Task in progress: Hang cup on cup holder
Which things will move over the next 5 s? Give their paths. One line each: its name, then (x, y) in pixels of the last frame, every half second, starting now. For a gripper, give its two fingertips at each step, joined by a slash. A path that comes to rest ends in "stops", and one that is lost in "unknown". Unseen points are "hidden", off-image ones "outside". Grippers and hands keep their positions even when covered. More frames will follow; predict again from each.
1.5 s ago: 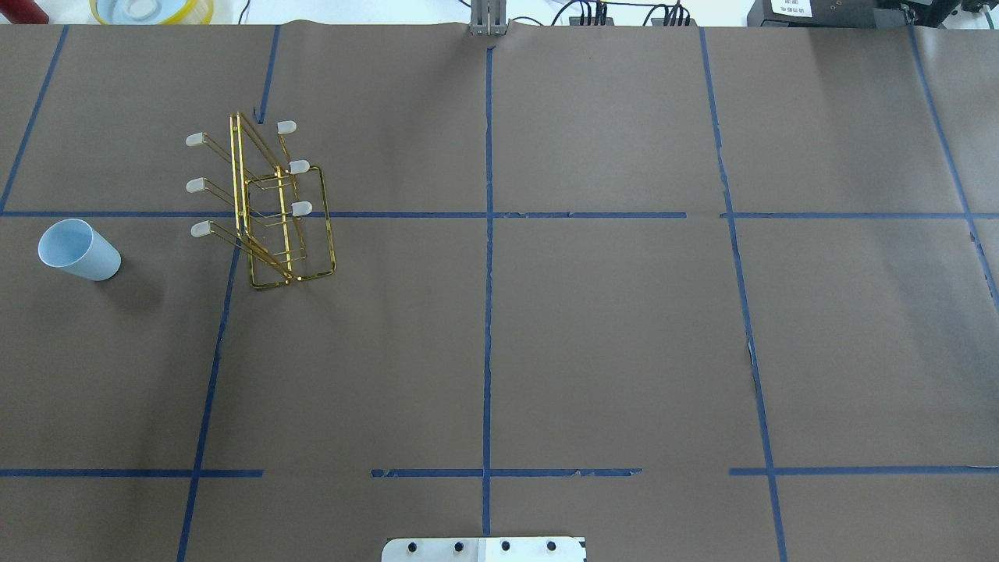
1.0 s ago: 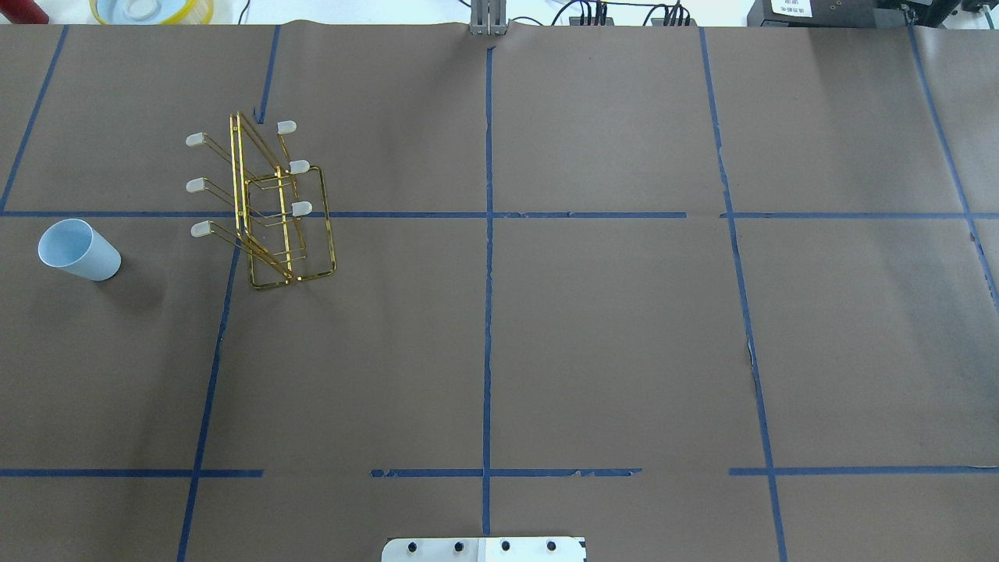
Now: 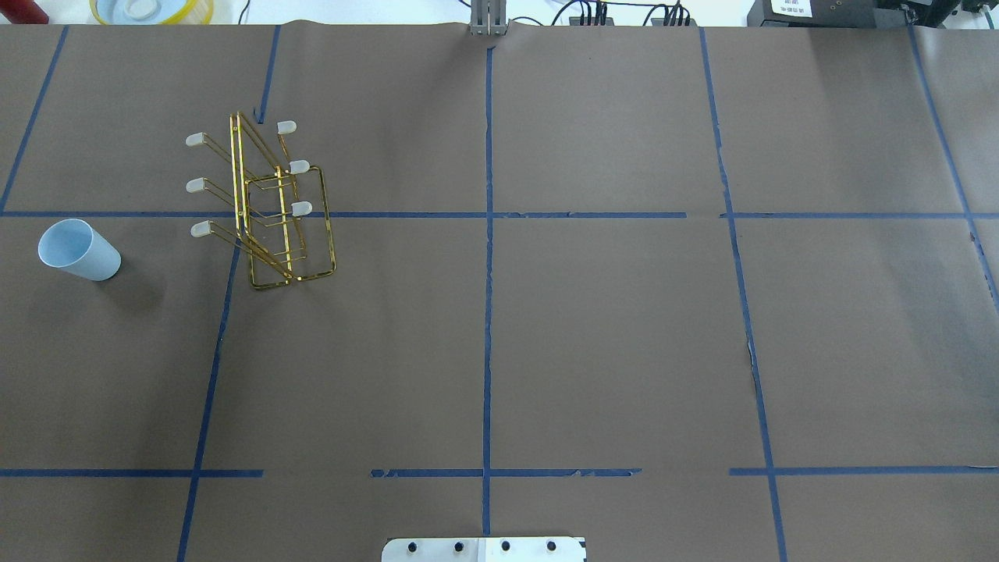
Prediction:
robot's left gripper: outside outside outside outside (7, 129)/(74, 133) outside/(61, 190) (4, 244)/(73, 239) (28, 268)/(93, 261) (42, 272)/(105, 266) (58, 274)/(119, 268) (55, 255)/(117, 249)

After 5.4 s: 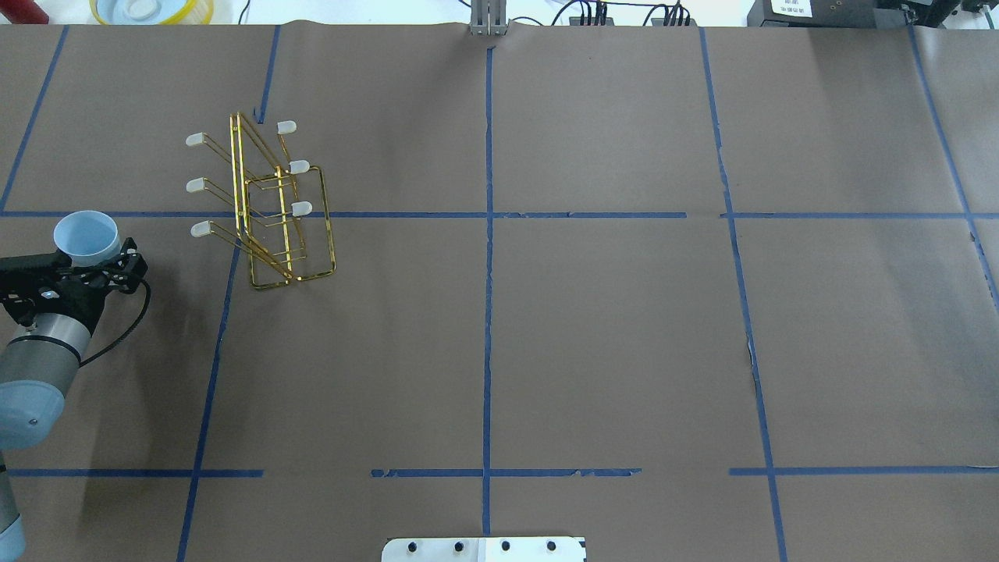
light blue cup: (89, 240) (79, 245) (78, 245) (79, 245) (85, 240) (79, 219) (57, 190) (49, 165) (32, 128) (30, 132) (28, 139)
robot's left gripper: (71, 247)/(132, 243) (63, 250)/(123, 245) (64, 249)/(123, 244) (67, 250)/(125, 245) (80, 246)/(129, 241) (86, 230)/(128, 226) (51, 191)/(104, 198) (34, 161)/(94, 178) outside/(51, 145) outside outside

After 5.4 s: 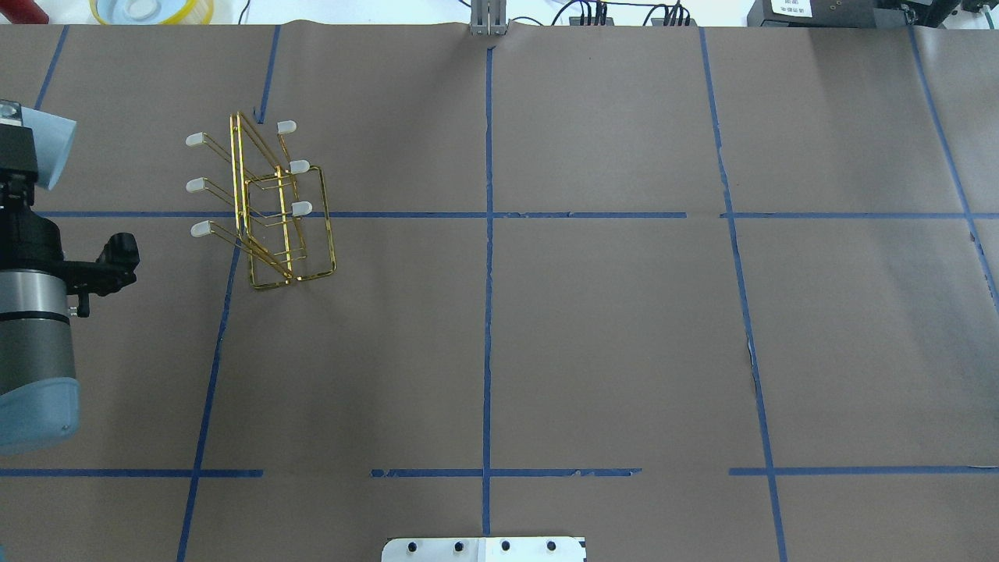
light blue cup: (27, 144) (74, 167) (122, 190) (156, 204) (171, 211) (181, 217) (191, 222) (201, 228) (212, 237) stops
robot's left gripper: (9, 102)/outside (75, 146)/(46, 169) (134, 172)/(103, 189) (165, 182)/(133, 198) (179, 190)/(147, 204) (198, 195)/(167, 209) (205, 203)/(173, 216) (209, 204)/(180, 218) (216, 206)/(177, 225) (210, 202)/(172, 221) (148, 186)/(121, 210)

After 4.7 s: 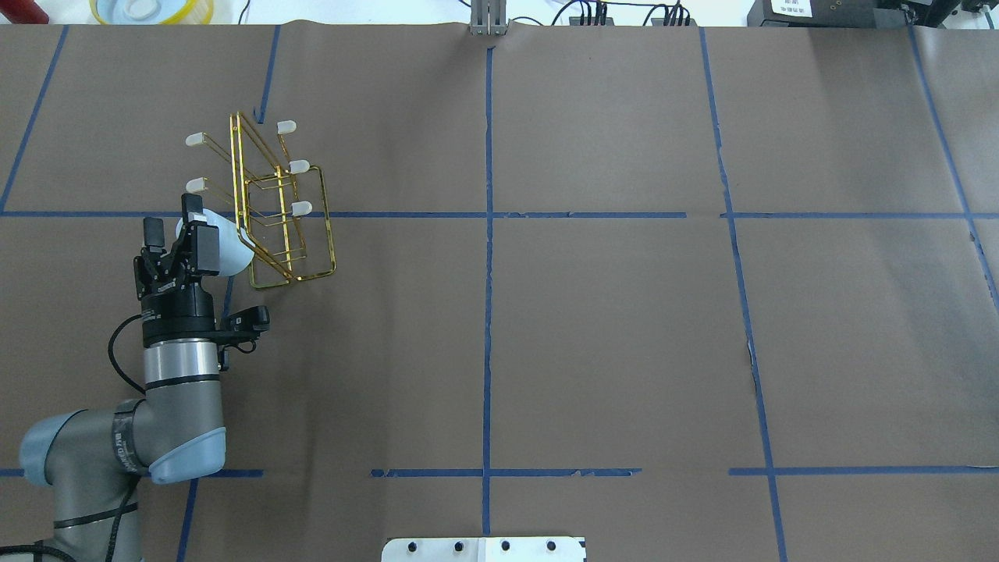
robot's left gripper: (191, 196)/(156, 217) (113, 181)/(103, 209) (85, 194)/(129, 231) (89, 227)/(158, 259) (87, 251)/(159, 275) (100, 247)/(156, 279) (14, 222)/(57, 266) outside outside outside outside

